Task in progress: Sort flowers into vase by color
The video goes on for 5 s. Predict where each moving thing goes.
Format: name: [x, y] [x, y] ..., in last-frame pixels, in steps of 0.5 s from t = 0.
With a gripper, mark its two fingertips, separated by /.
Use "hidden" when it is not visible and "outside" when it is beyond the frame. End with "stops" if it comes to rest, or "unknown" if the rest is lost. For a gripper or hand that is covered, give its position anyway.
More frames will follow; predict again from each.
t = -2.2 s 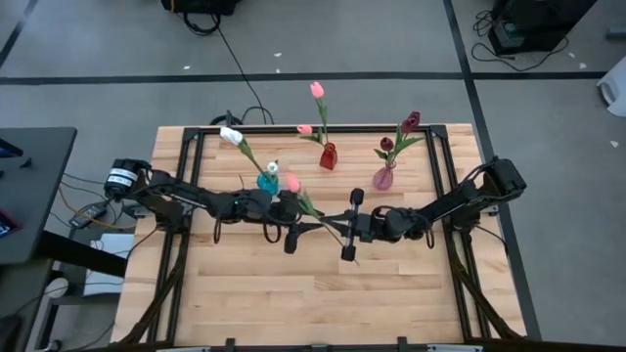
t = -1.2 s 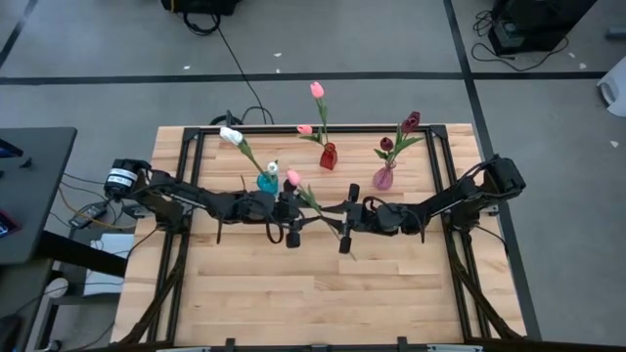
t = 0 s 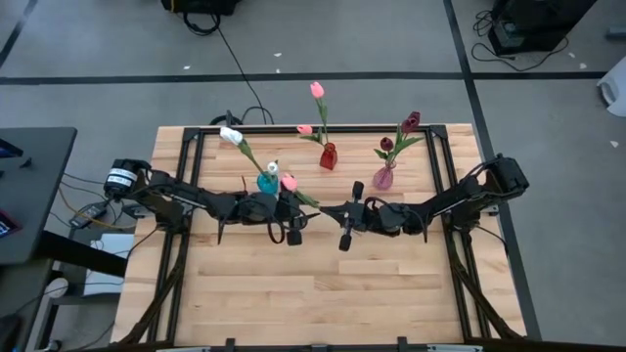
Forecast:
pink tulip: [305, 198] [306, 205] [306, 205] [306, 205] [306, 205] [307, 206] [308, 207] [306, 206] [306, 199] [319, 192] [340, 190]
robot's left gripper: [319, 203]/[320, 213] [321, 212]/[321, 222] [322, 214]/[322, 224] [322, 214]/[322, 224] [322, 216]/[322, 221] [322, 217]/[322, 221] [322, 216]/[322, 220] [322, 219]/[322, 219] [311, 200]/[311, 200] [329, 194]/[329, 195] [338, 169]/[338, 169]
robot's right gripper: [321, 209]/[321, 209] [318, 216]/[318, 216] [318, 218]/[318, 218] [318, 219]/[318, 218] [318, 220]/[318, 219] [318, 222]/[318, 221] [318, 223]/[318, 216] [318, 222]/[318, 215] [337, 216]/[338, 210] [363, 197]/[364, 191] [376, 175]/[379, 169]

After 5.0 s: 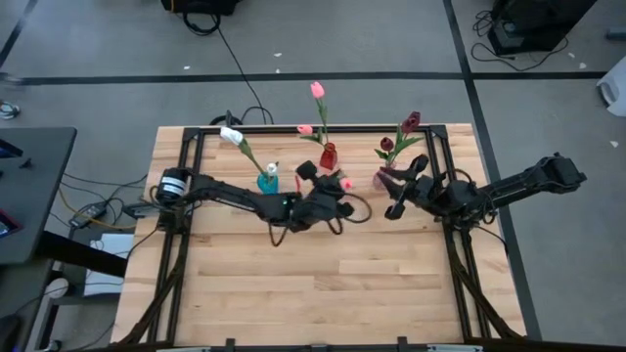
pink tulip: [340, 190] [338, 158] [335, 150] [331, 141] [330, 129] [334, 132] [338, 138] stops
robot's left gripper: [338, 169]/[338, 169] [340, 147]/[340, 147] [335, 142]/[335, 143] [331, 137]/[331, 137] [328, 132]/[328, 132] [334, 141]/[334, 141] [333, 142]/[337, 145] [328, 140]/[335, 147] [325, 145]/[332, 153] [308, 158]/[313, 166] [289, 204]/[291, 211]
robot's right gripper: [376, 175]/[379, 169] [372, 175]/[375, 169] [365, 178]/[368, 173] [363, 180]/[366, 175] [363, 181]/[365, 176] [363, 181]/[364, 176] [363, 181]/[365, 176] [367, 175]/[369, 170] [374, 174]/[376, 169] stops

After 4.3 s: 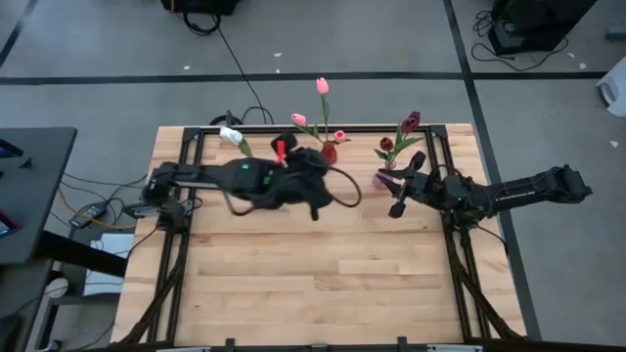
robot's left gripper: [317, 151]/[323, 161] [294, 186]/[297, 193] [277, 205]/[278, 211] [244, 202]/[244, 209] [240, 208]/[240, 211] [242, 204]/[242, 204] [249, 195]/[249, 196] stops
robot's right gripper: [376, 175]/[379, 169] [375, 179]/[376, 173] [383, 161]/[387, 157] [404, 160]/[407, 155] [397, 180]/[398, 176] [392, 170]/[392, 170] [394, 166]/[394, 165] stops

